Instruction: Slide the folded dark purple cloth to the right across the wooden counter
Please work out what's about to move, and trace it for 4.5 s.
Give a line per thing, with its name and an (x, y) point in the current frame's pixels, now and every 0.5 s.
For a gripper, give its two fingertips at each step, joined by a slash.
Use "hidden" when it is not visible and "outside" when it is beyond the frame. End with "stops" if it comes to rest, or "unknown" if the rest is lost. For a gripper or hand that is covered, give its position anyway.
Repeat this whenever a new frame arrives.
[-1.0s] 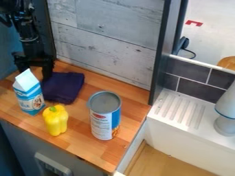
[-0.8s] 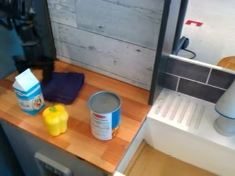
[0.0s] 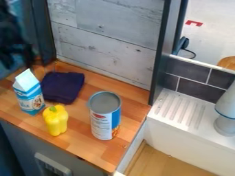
folded dark purple cloth: (62, 87) (62, 87) (62, 87) (62, 87) (62, 87) (63, 87) (68, 90) (83, 98) (95, 104) (104, 109)
blue and white tin can: (105, 115) (105, 115) (105, 115) (105, 115) (105, 115) (105, 115) (105, 115) (105, 115) (111, 122) (116, 129)
black robot gripper: (8, 68)/(30, 66) (0, 66)/(13, 65) (12, 70)/(32, 72) (37, 78)/(58, 82) (44, 81)/(65, 86) (46, 83)/(66, 88) (55, 86)/(74, 91) (72, 92)/(89, 98) (84, 98)/(102, 104) (94, 103)/(112, 108)

